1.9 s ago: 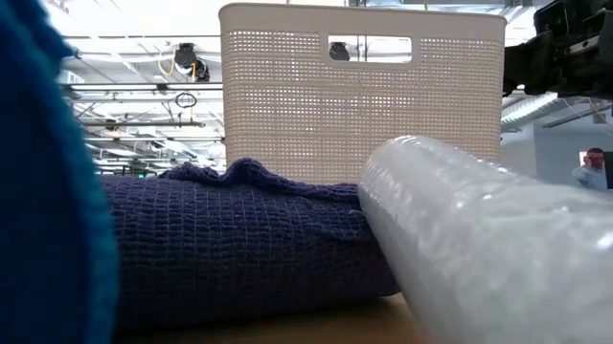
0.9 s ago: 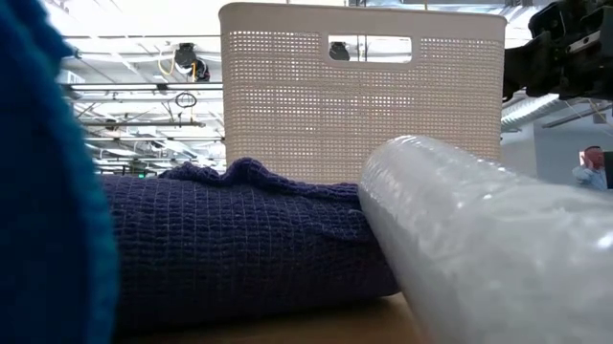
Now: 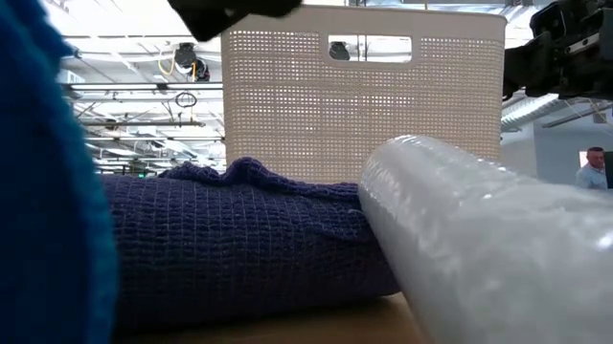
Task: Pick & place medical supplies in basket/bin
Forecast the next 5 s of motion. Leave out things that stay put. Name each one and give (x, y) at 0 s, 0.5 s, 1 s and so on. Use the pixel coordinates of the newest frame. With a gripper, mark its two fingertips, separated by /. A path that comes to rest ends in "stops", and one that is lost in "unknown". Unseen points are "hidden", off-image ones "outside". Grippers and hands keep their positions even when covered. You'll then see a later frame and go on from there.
purple bandage roll: (235, 245) (235, 245) (223, 169) (211, 93) (199, 17) hidden hidden (184, 21) (177, 33) (168, 48) (182, 27)
white plastic-wrapped gauze roll: (490, 247) (490, 247) (482, 263) (473, 280) (465, 296) (469, 294) stops
robot's left gripper: outside (291, 149)/(220, 0) (289, 272)/(233, 265) (286, 285)/(262, 281) (232, 49)/(221, 31) outside outside (207, 4)/(204, 2) (179, 53)/(176, 50) (175, 51)/(171, 48) (192, 25)/(189, 20)
robot's right gripper: (474, 78)/(474, 78) (473, 82)/(473, 82) (472, 87)/(472, 87) (467, 93)/(467, 93) (467, 92)/(467, 92) (467, 91)/(467, 91) (467, 89)/(467, 89) (467, 81)/(467, 81) (464, 74)/(464, 74) (464, 75)/(464, 75) (464, 80)/(464, 80)

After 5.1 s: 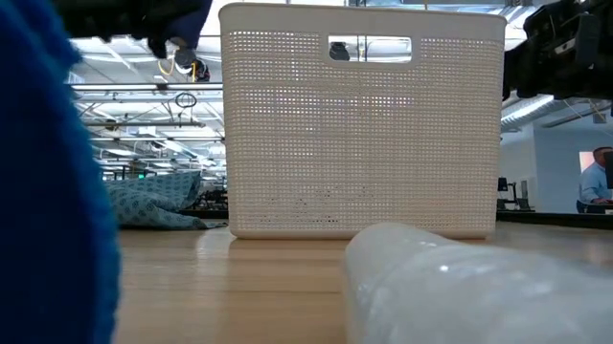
purple bandage roll: (190, 15) (239, 2) (292, 1) (312, 71) (318, 153) (323, 176) (334, 200) stops
robot's left gripper: (202, 10)/(200, 5) outside (327, 11)/(328, 5) (346, 83)/(348, 78) (334, 167)/(336, 164) (325, 182)/(326, 179) (336, 155)/(338, 147) (319, 34)/(317, 21) outside (185, 28)/(185, 27) (171, 69)/(171, 69)

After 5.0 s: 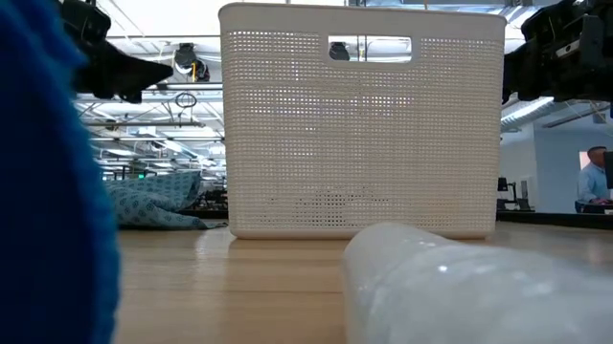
robot's left gripper: (172, 68)/(172, 68) (170, 68)/(170, 68) (170, 71)/(170, 71) (173, 75)/(171, 73) (173, 74)/(171, 73) (174, 75)/(172, 74) (174, 75)/(172, 74) (174, 75)/(172, 74) (173, 82)/(172, 80) stops
robot's right gripper: (465, 74)/(465, 74) (465, 75)/(465, 75) (464, 76)/(464, 76) (464, 79)/(464, 79) (467, 54)/(467, 54) outside outside outside outside (429, 110)/(272, 119) (422, 132)/(255, 136)

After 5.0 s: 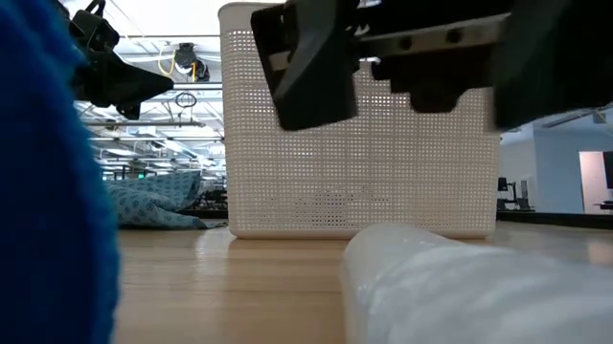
white plastic-wrapped gauze roll: (469, 294) (469, 294) (469, 294) (473, 295) (484, 296) (352, 5) hidden hidden (466, 2) (466, 2) hidden
robot's left gripper: (173, 84)/(171, 83) (174, 85)/(172, 83) (173, 91)/(172, 88) (172, 97)/(171, 95) (171, 104)/(170, 102) (171, 102)/(170, 100) (171, 104)/(170, 102) (176, 75)/(175, 74) (179, 75)/(178, 75) (178, 67)/(178, 66) (177, 59)/(177, 59)
robot's right gripper: (422, 132)/(255, 136) (450, 140)/(248, 115) (492, 215)/(272, 150) outside/(205, 316) outside (327, 10)/(302, 15) outside outside (470, 17)/(468, 22) (469, 20)/(468, 25) (410, 6)/(411, 8)

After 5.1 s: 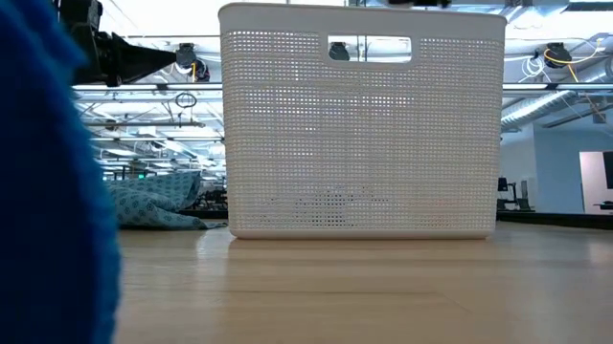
robot's left gripper: (177, 56)/(176, 56) (178, 63)/(177, 63) (179, 73)/(179, 73) (179, 73)/(179, 72) (179, 73)/(179, 72) (179, 74)/(179, 74) (179, 78)/(179, 77) (179, 78)/(179, 78) (179, 81)/(179, 80) (180, 83)/(179, 83) (172, 32)/(171, 32)
robot's right gripper: (396, 7)/(397, 9) (341, 82)/(341, 83) (331, 170)/(329, 170) (342, 203)/(340, 203) (341, 172)/(337, 173) (360, 72)/(356, 76) (420, 26)/(420, 26) (439, 46)/(439, 46) (456, 50)/(456, 50) (471, 52)/(471, 52) (472, 50)/(472, 50)

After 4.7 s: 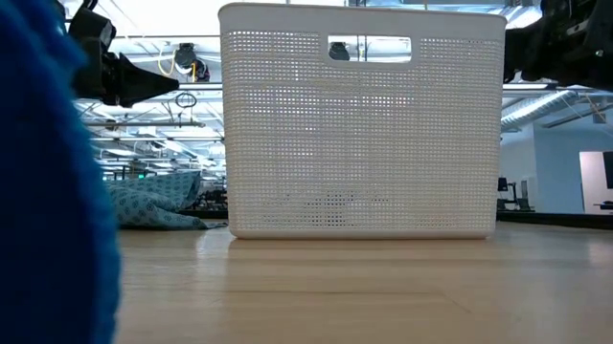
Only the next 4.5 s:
blue bandage roll: (46, 189) (46, 189) (46, 189) (46, 189) (46, 189) (46, 189) (46, 189) (46, 189) (50, 190) (62, 183)
robot's left gripper: (180, 84)/(179, 84) (181, 8)/(180, 7) outside outside outside outside outside (226, 109)/outside outside outside
robot's right gripper: (472, 50)/(472, 50) (471, 51)/(471, 51) (470, 62)/(470, 62) (470, 63)/(470, 63) (469, 65)/(469, 65) (468, 69)/(468, 69) stops

